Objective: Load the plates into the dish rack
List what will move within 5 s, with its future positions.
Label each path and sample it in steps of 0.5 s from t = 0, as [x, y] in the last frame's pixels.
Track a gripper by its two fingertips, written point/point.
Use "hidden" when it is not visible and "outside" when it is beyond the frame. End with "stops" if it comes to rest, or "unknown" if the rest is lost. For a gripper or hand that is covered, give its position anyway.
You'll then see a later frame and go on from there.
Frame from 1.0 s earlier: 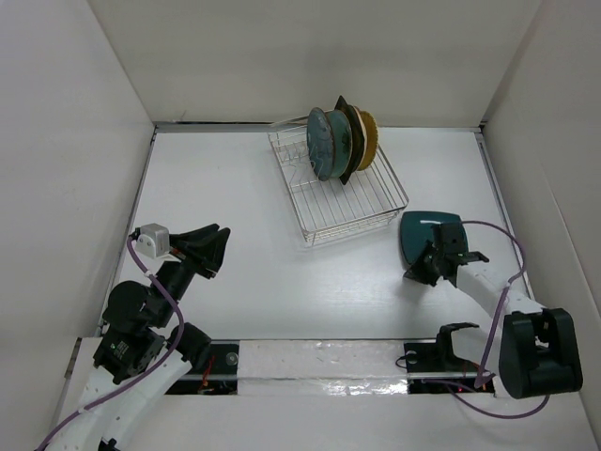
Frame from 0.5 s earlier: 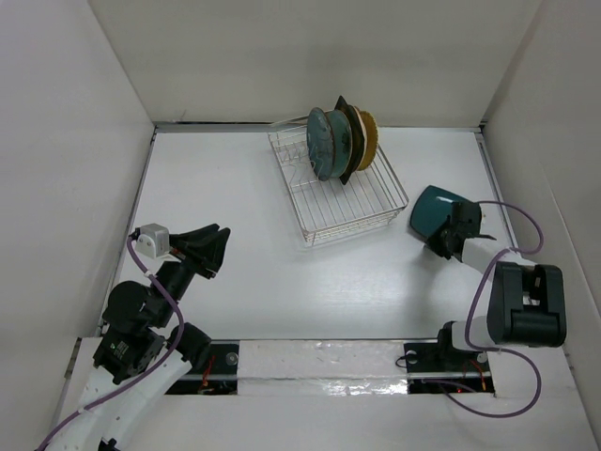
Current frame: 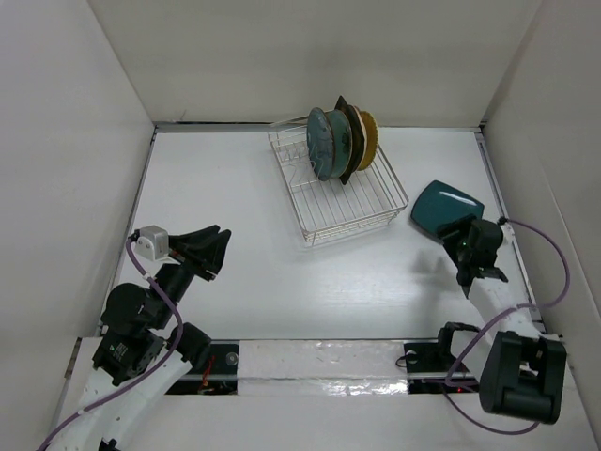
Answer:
square teal plate: [447, 212] [447, 212] [446, 210] [444, 209] [440, 215] [434, 218] [432, 211] [443, 212] [476, 162] [347, 95] [307, 104]
robot's right gripper: [441, 226]/[451, 243] [461, 230]/[463, 248] [453, 227]/[451, 238] [449, 235]/[449, 235] [446, 237]/[445, 243] [456, 232]/[456, 250] [452, 234]/[452, 234] [465, 232]/[465, 232] [503, 178]/[503, 178] [382, 93]/[382, 93] [326, 92]/[326, 92]

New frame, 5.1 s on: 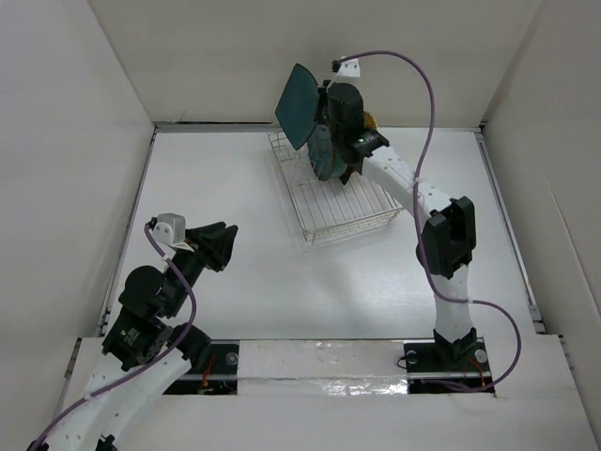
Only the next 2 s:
square teal plate: [299, 106] [301, 126] [304, 145] [306, 150] [308, 150]
robot's right gripper: [321, 97]/[321, 97] [318, 102]/[318, 102] [308, 142]/[308, 142] [301, 156]/[323, 155] [360, 158]/[369, 159]

